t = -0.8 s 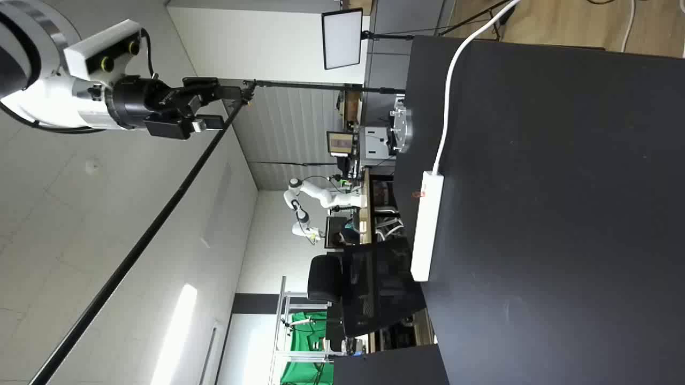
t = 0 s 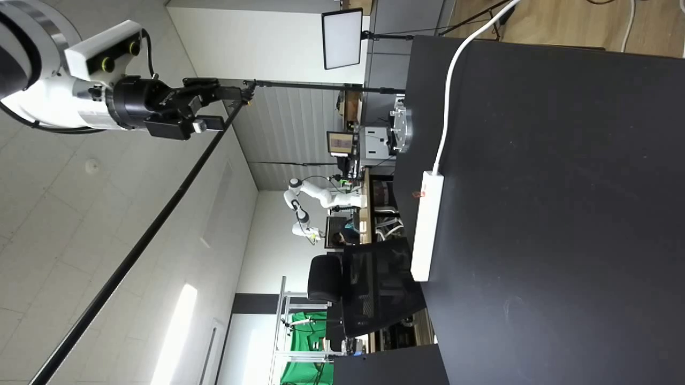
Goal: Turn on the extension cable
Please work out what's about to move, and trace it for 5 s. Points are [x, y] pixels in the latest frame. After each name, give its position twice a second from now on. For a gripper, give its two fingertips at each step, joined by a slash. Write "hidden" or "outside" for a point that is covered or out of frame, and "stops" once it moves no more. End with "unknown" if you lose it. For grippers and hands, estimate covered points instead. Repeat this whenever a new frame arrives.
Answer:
robot gripper: [242, 93]/[223, 123] [285, 121]/[274, 133] [318, 143]/[312, 159] [349, 164]/[347, 184] [352, 165]/[350, 184] [372, 171]/[371, 181] [392, 174]/[391, 180] [408, 177]/[408, 180] [412, 179]/[412, 182] [416, 182]/[416, 186] [420, 185]/[420, 188]

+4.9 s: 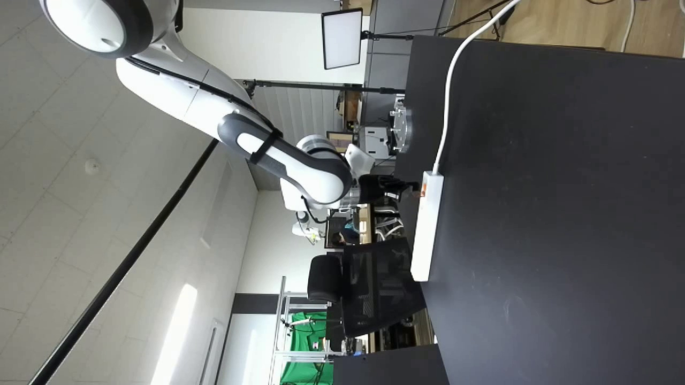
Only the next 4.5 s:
white power strip: [427, 226] [427, 226] [427, 226] [427, 227] [427, 227] [428, 227] [430, 222] [438, 214] [434, 227] [436, 229]
robot gripper: [420, 185]/[420, 188] [421, 185]/[421, 188] [422, 185]/[422, 189] [423, 186]/[423, 189] [424, 187]/[424, 190] [425, 186]/[425, 189] [429, 181]/[428, 184] [437, 173]/[435, 174] [418, 184]/[416, 186] [381, 189]/[379, 190]

